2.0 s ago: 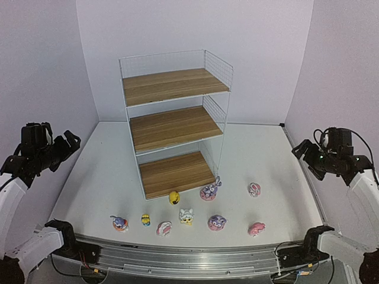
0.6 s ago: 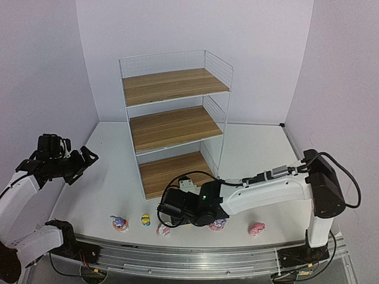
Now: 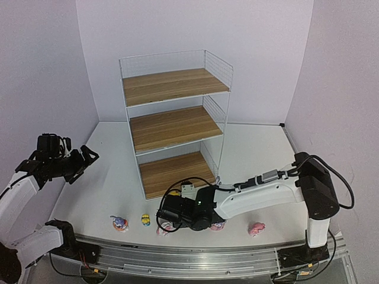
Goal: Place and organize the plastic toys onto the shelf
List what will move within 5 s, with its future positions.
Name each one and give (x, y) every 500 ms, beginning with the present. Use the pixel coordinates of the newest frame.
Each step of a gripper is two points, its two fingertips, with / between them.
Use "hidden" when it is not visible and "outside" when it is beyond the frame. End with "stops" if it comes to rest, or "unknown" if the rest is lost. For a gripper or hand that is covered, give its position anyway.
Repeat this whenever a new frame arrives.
robot's right gripper: (177, 215)/(196, 213) (179, 215)/(196, 214) (181, 215)/(195, 214) (181, 204)/(194, 201) (188, 182)/(200, 179) (188, 175)/(199, 172) (189, 172)/(201, 169) (189, 174)/(200, 170) (189, 174)/(200, 170) (188, 173)/(201, 169) (185, 175)/(204, 168)

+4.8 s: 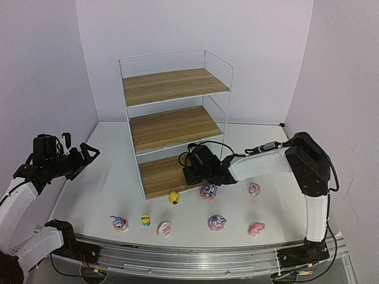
round yellow toy: (174, 198) (174, 198) (174, 198) (174, 198) (174, 198) (174, 198) (174, 197) (174, 196) (176, 189) (178, 181) (179, 180)
robot's left gripper: (84, 165)/(98, 152) (84, 165)/(98, 152) (83, 164)/(97, 151) (88, 169)/(100, 156) stops
robot's right gripper: (186, 174)/(203, 169) (185, 173)/(206, 166) (177, 189)/(198, 178) (172, 209)/(187, 192) (171, 202)/(183, 190) (171, 201)/(181, 191) (170, 198)/(177, 190) (171, 196)/(175, 191) (173, 184)/(179, 181) (177, 175)/(183, 173) (176, 178)/(183, 176)

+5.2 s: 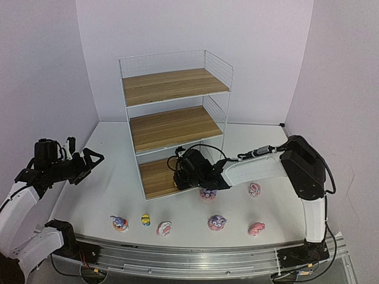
robot's left gripper: (90, 170)/(102, 157) (89, 170)/(102, 157) (89, 169)/(102, 157) (89, 169)/(102, 157) (88, 170)/(101, 157) (89, 176)/(103, 162) (91, 179)/(104, 165) (92, 180)/(106, 166) (92, 180)/(106, 166) (92, 180)/(105, 166) (93, 176)/(106, 162)
robot's right gripper: (176, 178)/(183, 176) (174, 180)/(181, 178) (173, 179)/(182, 177) (171, 181)/(185, 177) (167, 185)/(188, 178) (146, 212)/(169, 202) (135, 216)/(155, 211) (137, 217)/(152, 214) (138, 218)/(149, 216) (140, 219)/(147, 217) (144, 206)/(151, 203)

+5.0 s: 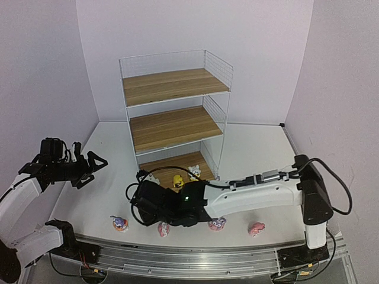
robot's left gripper: (93, 176)/(106, 162) (100, 175)/(112, 162) (99, 173)/(112, 161) (99, 173)/(112, 161) (99, 173)/(112, 161) (99, 173)/(112, 161) (99, 173)/(112, 161) (99, 173)/(112, 161) (100, 173)/(112, 162) stops
robot's right gripper: (144, 206)/(151, 203) (166, 192)/(172, 190) (159, 194)/(165, 191) (157, 188)/(163, 185) (158, 186)/(164, 183) (155, 183)/(161, 181) (155, 185)/(160, 183) (153, 185)/(161, 182) (151, 186)/(163, 182) (154, 189)/(169, 184) (167, 187)/(187, 181)

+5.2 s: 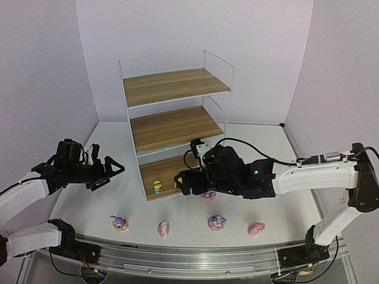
pink toy with teal bow: hidden hidden (254, 190) (254, 190) (251, 182) (228, 197) (200, 217) (191, 221) (192, 221) (192, 217) (191, 194)
robot's left gripper: (108, 179)/(123, 168) (104, 179)/(119, 167) (114, 187)/(130, 176) (112, 189)/(127, 179) (117, 188)/(129, 180) (145, 196)/(148, 194) (184, 213)/(178, 221) (194, 229)/(180, 237) (192, 233)/(188, 235) (192, 225)/(188, 229) (190, 191)/(192, 196)
robot's right gripper: (176, 179)/(198, 174) (216, 185)/(241, 183) (246, 178)/(269, 182) (248, 189)/(262, 190) (249, 184)/(256, 184) (219, 201)/(220, 197) (203, 225)/(196, 218) (198, 225)/(190, 217) (198, 228)/(189, 219) (196, 223)/(184, 197) (197, 188)/(200, 172)

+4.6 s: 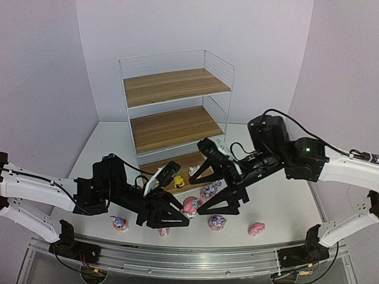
pink toy with teal bow: (191, 208) (191, 189) (192, 177) (201, 158) (205, 141) (201, 129) (199, 126) (200, 125) (201, 123) stops
robot's left gripper: (191, 216)/(189, 221) (191, 187)/(194, 193) (191, 184)/(194, 189) (185, 179)/(196, 193) (142, 174)/(160, 178) (130, 181)/(151, 183) (129, 181)/(150, 182) (128, 180)/(148, 180) (129, 179)/(149, 179) stops
robot's right gripper: (198, 212)/(190, 183) (190, 185)/(197, 173) (185, 177)/(190, 172) (190, 170)/(196, 165) (193, 134)/(207, 129) (195, 125)/(209, 122) (192, 124)/(206, 120) (192, 123)/(206, 120) stops

